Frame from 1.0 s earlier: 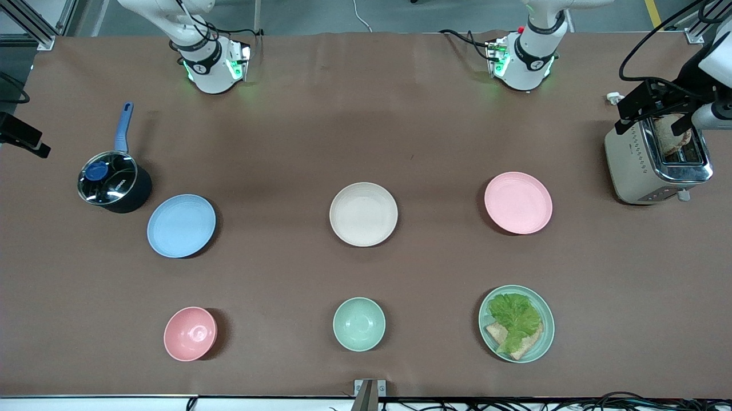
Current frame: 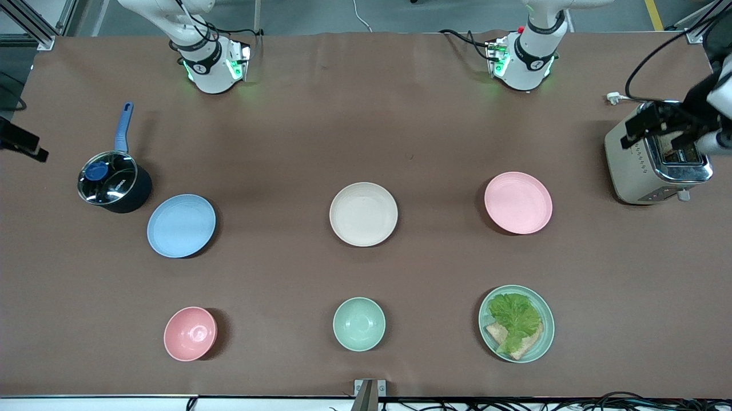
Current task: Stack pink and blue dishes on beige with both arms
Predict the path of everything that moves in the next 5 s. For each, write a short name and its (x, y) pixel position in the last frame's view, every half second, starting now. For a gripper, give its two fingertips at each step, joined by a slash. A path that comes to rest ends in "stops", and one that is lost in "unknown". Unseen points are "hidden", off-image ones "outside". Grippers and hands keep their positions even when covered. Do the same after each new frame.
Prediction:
pink plate: (518, 203) (518, 203) (517, 204) (515, 206) (513, 209) (466, 193) (416, 185) (371, 187) (367, 202) (364, 212) (364, 212)
blue plate: (181, 226) (181, 226) (181, 226) (181, 226) (181, 226) (168, 225) (174, 226) (198, 226) (246, 220) (295, 211) (340, 199)
robot's left gripper: (623, 146)/(670, 147) (582, 188)/(616, 195) (554, 197)/(578, 203) (541, 209)/(561, 212) (543, 211)/(545, 212) (519, 205)/(521, 206) (432, 179)/(433, 180) (404, 192)/(405, 192) (398, 206)/(399, 206) (391, 218)/(407, 219) (460, 197)/(499, 198)
robot's right gripper: outside/(46, 159) (60, 217)/(94, 214) (107, 230)/(132, 223) (139, 230)/(158, 223) (150, 226)/(160, 223) (152, 225)/(153, 225) (118, 223)/(119, 223) (164, 219)/(165, 220) (210, 219)/(212, 220) (257, 204)/(258, 204) (313, 187)/(314, 187)

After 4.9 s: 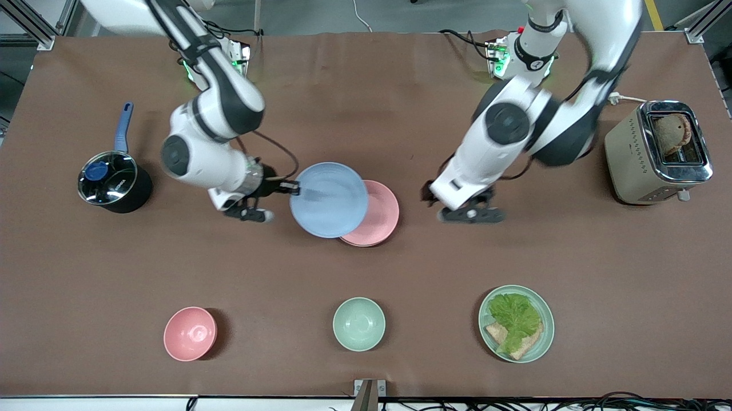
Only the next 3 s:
blue plate: (329, 200) (366, 198) (367, 201) (365, 207) stops
robot's left gripper: (431, 204)/(466, 205) (534, 183)/(577, 184) (608, 155)/(660, 155) (624, 135)/(676, 134) (645, 132)/(697, 130) stops
robot's right gripper: (296, 191)/(298, 191) (336, 188)/(337, 188) (338, 189)/(340, 190) (322, 193)/(340, 196) (200, 194)/(233, 201) (44, 157)/(80, 170) outside/(29, 139)

